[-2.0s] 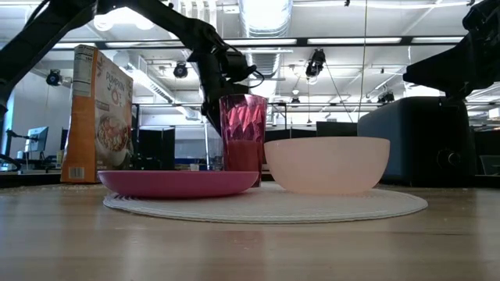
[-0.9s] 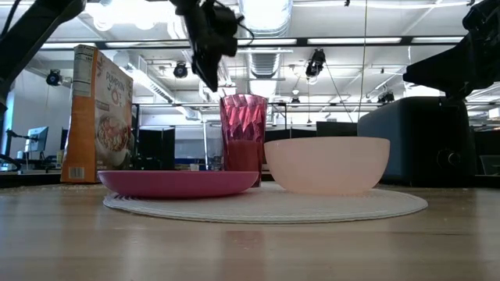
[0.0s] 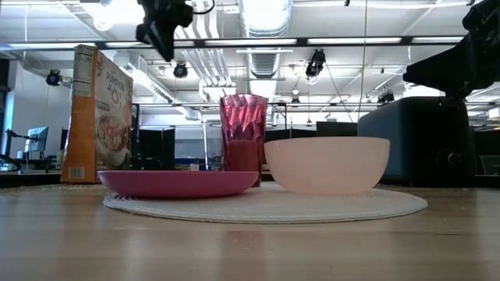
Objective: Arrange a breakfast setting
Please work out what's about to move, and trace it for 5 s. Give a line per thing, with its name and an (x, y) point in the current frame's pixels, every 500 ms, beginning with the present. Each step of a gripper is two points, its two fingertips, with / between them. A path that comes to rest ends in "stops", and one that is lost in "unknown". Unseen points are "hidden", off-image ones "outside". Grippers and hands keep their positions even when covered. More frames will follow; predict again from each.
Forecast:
orange Pumpkin O's cereal bag: (98, 117) (98, 117) (98, 117) (98, 117) (98, 117) (98, 117) (98, 117) (98, 117) (100, 117) (105, 118) (112, 113)
robot's left gripper: (169, 62)/(172, 59) (151, 92)/(154, 89) (147, 130)/(151, 126) (98, 114)/(106, 114) (67, 99)/(88, 105) (72, 96)/(98, 100) (63, 102)/(91, 107) (72, 108)/(98, 113) (83, 115)/(107, 118) (95, 113)/(106, 115) (105, 106)/(106, 106)

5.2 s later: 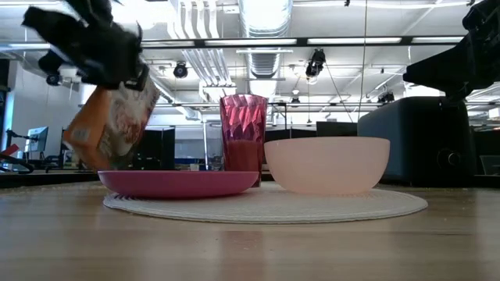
orange Pumpkin O's cereal bag: (116, 109) (128, 91) (134, 65) (145, 33) (169, 8) (187, 0) (191, 0) (223, 8) (206, 14) (204, 25) (211, 15)
robot's left gripper: (118, 87)/(118, 87) (136, 55)/(136, 55) (141, 31)/(141, 31) outside outside outside outside outside outside outside outside

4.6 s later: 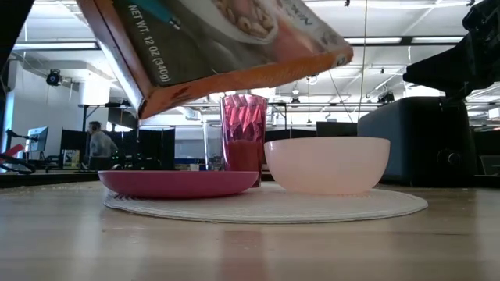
orange Pumpkin O's cereal bag: (205, 27) (212, 12) (219, 0) (238, 0) (264, 0) (277, 2) (280, 4) (282, 5) (282, 6) (283, 8) (285, 11)

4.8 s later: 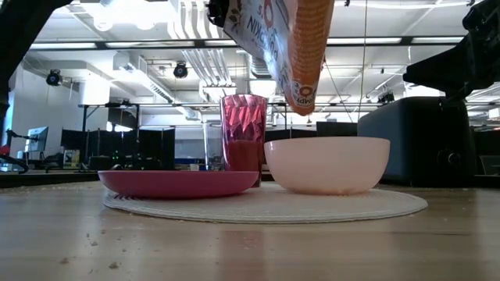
orange Pumpkin O's cereal bag: (284, 9) (287, 14) (290, 18) (299, 18) (305, 17) (302, 17) (246, 16) (207, 33) (187, 34) (184, 12) (130, 30)

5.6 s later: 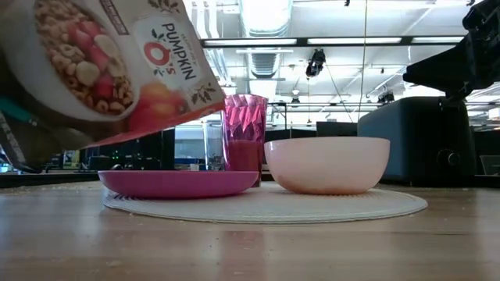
orange Pumpkin O's cereal bag: (98, 66) (105, 51) (132, 53) (132, 77) (124, 102) (120, 112) (124, 114) (129, 118) (128, 119) (127, 119) (132, 119)
robot's left gripper: outside outside outside (145, 18)/(145, 18) (134, 57)/(134, 57) (126, 66)/(126, 66) (129, 73)/(129, 73) (130, 108)/(130, 108) (127, 109)/(127, 109) (119, 116)/(133, 115) (126, 103)/(143, 103)

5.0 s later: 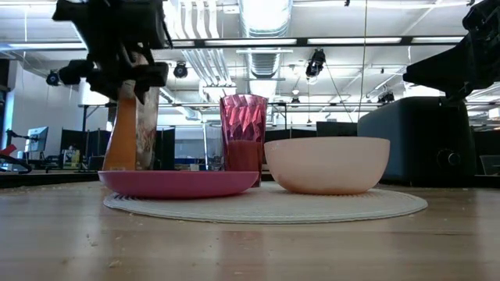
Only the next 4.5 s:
orange Pumpkin O's cereal bag: (132, 119) (131, 119) (131, 119) (131, 119) (131, 119) (132, 119) (132, 119) (120, 118) (99, 117) (98, 116)
robot's left gripper: (126, 103)/(143, 103) (123, 101)/(142, 99) (127, 82)/(146, 81) (136, 84)/(157, 86) (107, 104)/(136, 105) (115, 109)/(142, 109) (120, 118)/(146, 119) (100, 133)/(127, 137) (71, 129)/(99, 136) (72, 126)/(100, 135)

